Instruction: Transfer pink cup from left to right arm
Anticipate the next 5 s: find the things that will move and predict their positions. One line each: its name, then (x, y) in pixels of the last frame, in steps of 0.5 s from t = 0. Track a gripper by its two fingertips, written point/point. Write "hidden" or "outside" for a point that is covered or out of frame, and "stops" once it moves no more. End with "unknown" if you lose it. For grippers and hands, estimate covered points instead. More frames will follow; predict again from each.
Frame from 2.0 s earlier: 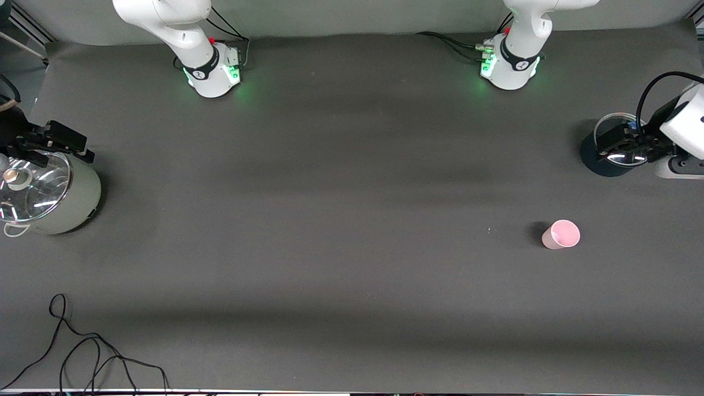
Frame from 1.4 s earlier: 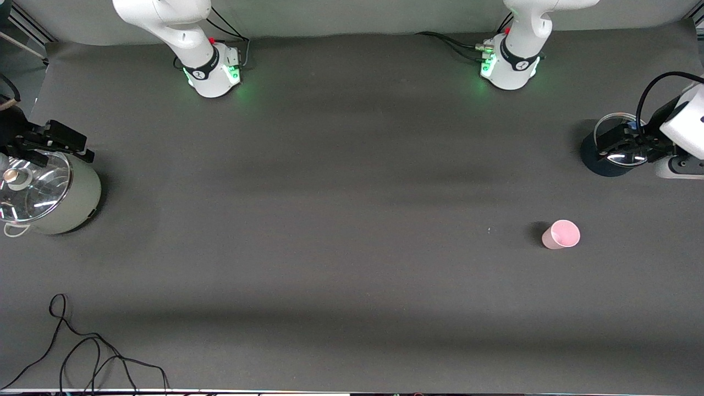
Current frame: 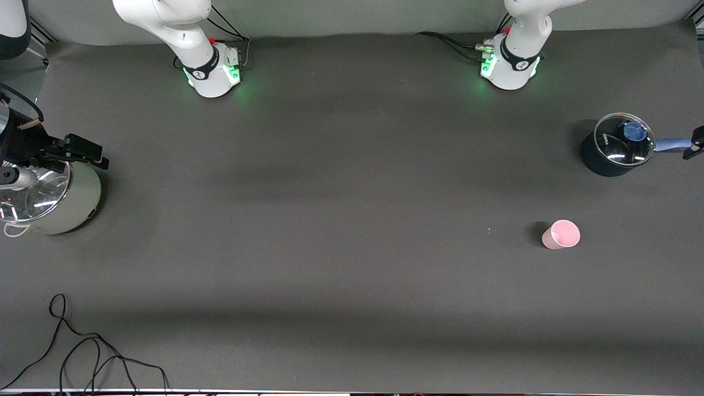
pink cup: (561, 234) (561, 234) (561, 234) (561, 234) (561, 234) (561, 234) (561, 234) (561, 234) (561, 239) (561, 241) (575, 250)
robot's left gripper: (687, 156)/outside (667, 180)/(696, 209) (635, 204)/(653, 237) (606, 213)/(618, 244) (585, 216)/(597, 246) (566, 220)/(578, 248) (563, 224)/(576, 251) (554, 226)/(567, 254) (550, 231)/(560, 252) (550, 234)/(560, 254) (563, 240)/(573, 263)
robot's right gripper: (65, 169)/(106, 165) (65, 169)/(105, 166) (63, 169)/(103, 166) (62, 169)/(103, 166) (58, 167)/(98, 165) (50, 166)/(89, 165) stops

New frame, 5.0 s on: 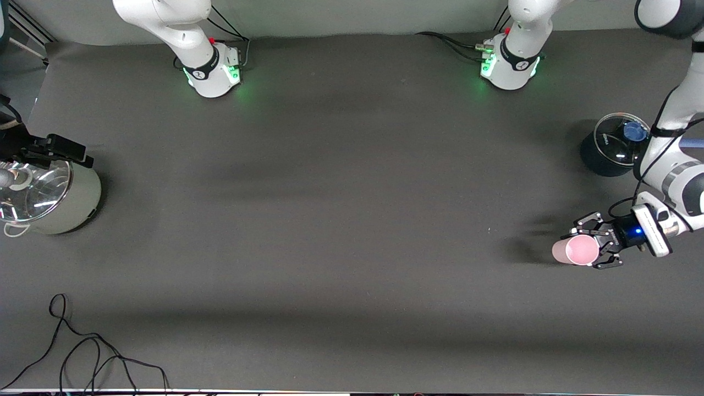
pink cup: (575, 250) (542, 241) (463, 212) (393, 169) (378, 151) (381, 152) (382, 152) (382, 152) (382, 152) (379, 155) (368, 159)
robot's left gripper: (563, 241)/(574, 264) (527, 231)/(541, 254) (445, 203)/(462, 226) (379, 161)/(398, 183) (366, 145)/(385, 167) (367, 146)/(388, 168) (369, 147)/(389, 169) (367, 146)/(388, 168) (368, 147)/(390, 168) (369, 147)/(390, 169) (367, 141)/(397, 171)
robot's right gripper: (51, 165)/(90, 164) (51, 165)/(90, 164) (56, 164)/(94, 165) (113, 153)/(151, 158) (215, 118)/(253, 128) (291, 114)/(325, 131) (322, 133)/(353, 152) (349, 137)/(381, 156) (358, 146)/(379, 159) (365, 153)/(370, 156) (362, 158)/(364, 159)

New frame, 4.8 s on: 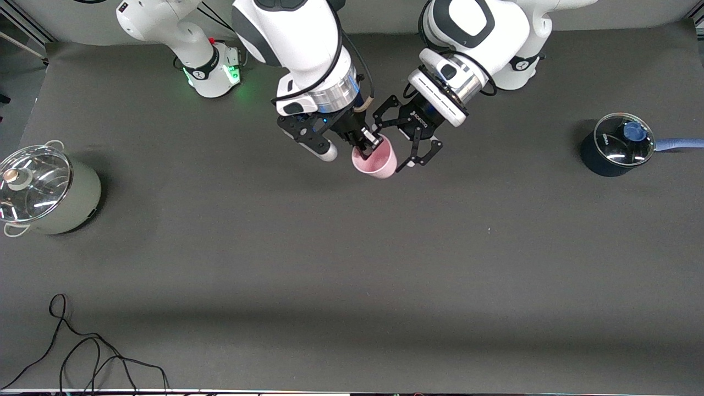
pink cup: (375, 157) (356, 161) (254, 168) (178, 193) (174, 201) (173, 207) (181, 210) stops
robot's left gripper: (368, 145)/(394, 170) (367, 141)/(397, 171) (390, 162)/(423, 191) (428, 188)/(458, 220) (479, 189)/(500, 228) (542, 158)/(552, 196) (605, 122)/(625, 150) (620, 103)/(659, 118) (622, 100)/(668, 108) (603, 129)/(650, 134) (605, 135)/(652, 137)
robot's right gripper: (365, 154)/(368, 157) (345, 160)/(347, 161) (243, 170)/(245, 171) (166, 196)/(168, 196) (148, 209)/(150, 209) (166, 211)/(167, 211) (172, 215)/(174, 215) (168, 214)/(183, 213) (140, 187)/(168, 182) (86, 153)/(120, 148) (68, 147)/(105, 143)

